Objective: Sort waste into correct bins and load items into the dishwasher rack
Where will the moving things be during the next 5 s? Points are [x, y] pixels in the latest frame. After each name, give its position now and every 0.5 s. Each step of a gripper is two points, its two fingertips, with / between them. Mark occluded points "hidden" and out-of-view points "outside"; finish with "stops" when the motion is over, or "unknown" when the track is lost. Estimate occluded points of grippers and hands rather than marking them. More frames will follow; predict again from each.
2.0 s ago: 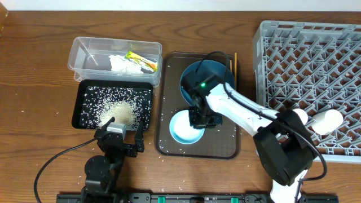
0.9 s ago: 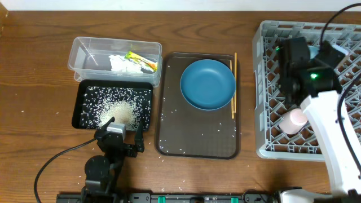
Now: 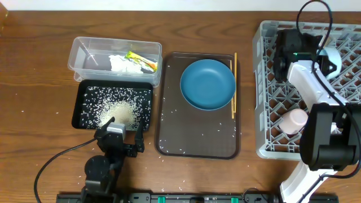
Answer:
light blue bowl: [329, 61] hidden [303, 72] [303, 72] [303, 72] [303, 72] [303, 72] [303, 72] [303, 72] hidden hidden
dark blue plate: [208, 85] [208, 85] [208, 85] [209, 86] [209, 86] [232, 77] [289, 53] [329, 43] [340, 54] [342, 59] [340, 59]
robot's right gripper: [333, 68]/[336, 68] [278, 63]/[299, 64] [211, 82]/[228, 84] [210, 95]/[222, 100] [218, 94]/[234, 100] [219, 106]/[219, 106] [267, 80]/[267, 80] outside outside [352, 63]/outside [303, 54]/[333, 48]

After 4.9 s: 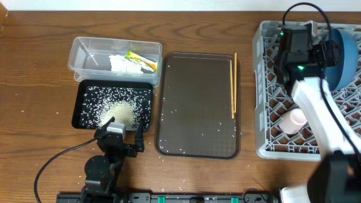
wooden chopstick: [235, 82] [235, 82] [235, 82] [227, 82] [230, 88] [229, 86] [229, 84] [229, 82] hidden hidden hidden
robot's right gripper: [312, 54]/[340, 48] [226, 86]/[246, 83] [222, 83]/[235, 85] [228, 89]/[230, 89] [230, 91]/[231, 91] [226, 87]/[233, 88] [225, 92]/[225, 92] [242, 71]/[242, 71] [278, 69]/[278, 69] [266, 72]/[277, 71] [227, 79]/[239, 77]

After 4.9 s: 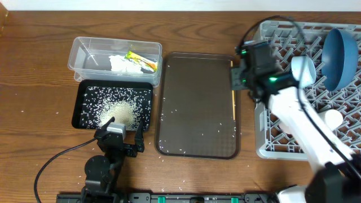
wooden chopstick: [233, 91] [233, 90] [231, 88] [245, 84] [264, 79] [268, 78] stops
robot's right gripper: [232, 75]/[244, 73] [227, 87]/[234, 86] [229, 88]/[229, 88] [279, 55]/[279, 55] [269, 60]/[283, 60] [246, 81]/[279, 72] [234, 117]/[261, 100] [248, 120]/[280, 98] [244, 132]/[272, 117] [242, 127]/[269, 112] [241, 127]/[269, 113]

